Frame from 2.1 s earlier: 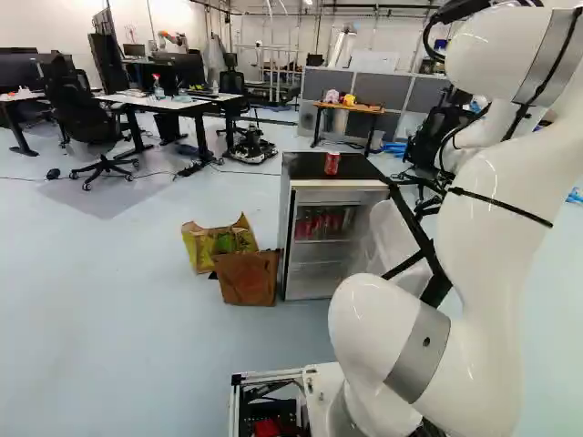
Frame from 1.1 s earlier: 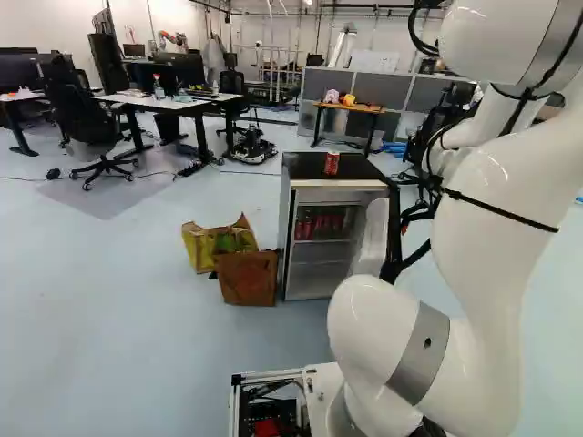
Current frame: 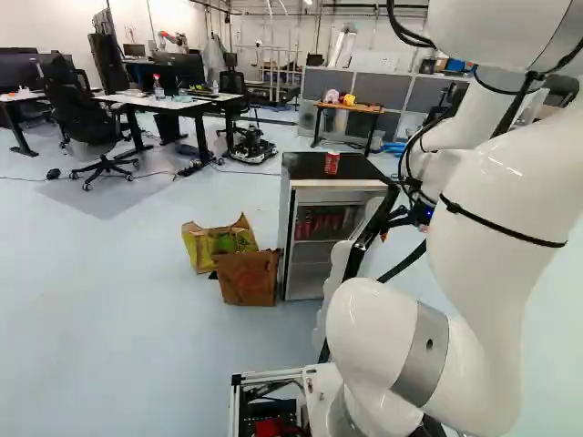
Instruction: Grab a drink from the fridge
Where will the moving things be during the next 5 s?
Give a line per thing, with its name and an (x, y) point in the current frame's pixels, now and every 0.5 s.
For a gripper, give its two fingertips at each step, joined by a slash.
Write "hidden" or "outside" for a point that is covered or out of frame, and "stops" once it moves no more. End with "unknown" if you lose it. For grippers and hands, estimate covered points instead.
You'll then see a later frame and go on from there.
black mini fridge door: (353, 271) (347, 269) (343, 266) (341, 264) (340, 262) (339, 260) (338, 257) (338, 255) stops
robot's right gripper: (383, 241)/(427, 262) (372, 242)/(415, 261) (360, 241)/(403, 258) (349, 239)/(391, 252) (337, 236)/(379, 246) (329, 232)/(369, 240) (322, 228)/(361, 234) (319, 223)/(357, 229) (317, 220)/(355, 226) (317, 218)/(354, 222) (317, 217)/(353, 218)

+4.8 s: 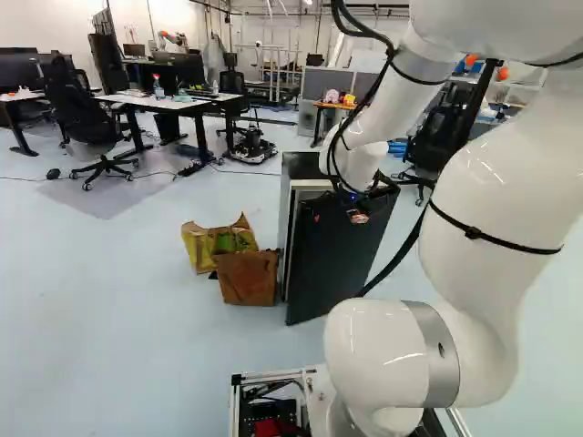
robot's right gripper: (317, 218)/(353, 220) (316, 215)/(352, 216) (315, 212)/(350, 212) (314, 209)/(348, 209) (312, 206)/(346, 207) (312, 205)/(345, 206) (312, 203)/(345, 204) (312, 201)/(345, 202) (315, 208)/(350, 210) (318, 208)/(354, 209) (320, 198)/(357, 200)

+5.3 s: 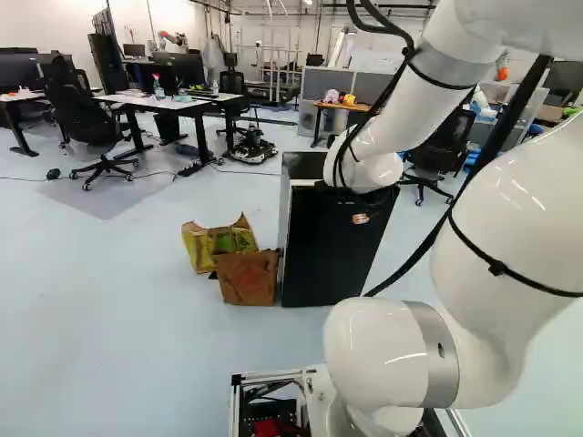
robot's right gripper: (320, 187)/(357, 189) (319, 171)/(354, 173) (318, 162)/(352, 163) (316, 159)/(350, 161) (315, 161)/(347, 163) (314, 160)/(345, 162) (315, 160)/(346, 161) stops

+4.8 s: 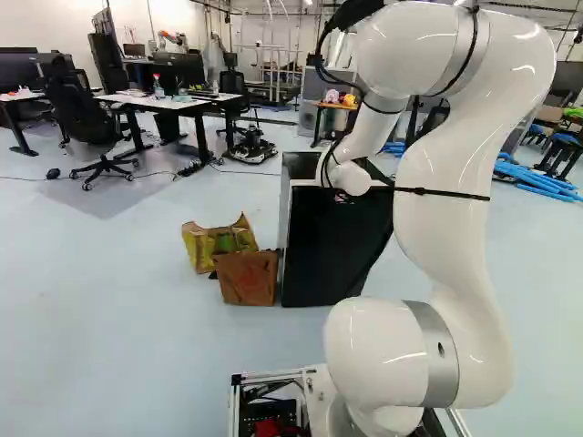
red soda can: hidden hidden hidden hidden hidden hidden hidden (322, 185) (320, 196) (320, 203) (320, 204)
robot's right gripper: (317, 156)/(347, 160) (323, 156)/(341, 158) (327, 151)/(338, 152) (327, 149)/(339, 150) (325, 150)/(337, 151) (322, 154)/(334, 155) (317, 162)/(330, 163) (312, 176)/(327, 177) (310, 189)/(325, 189) (309, 196)/(324, 196) (309, 196)/(324, 196)

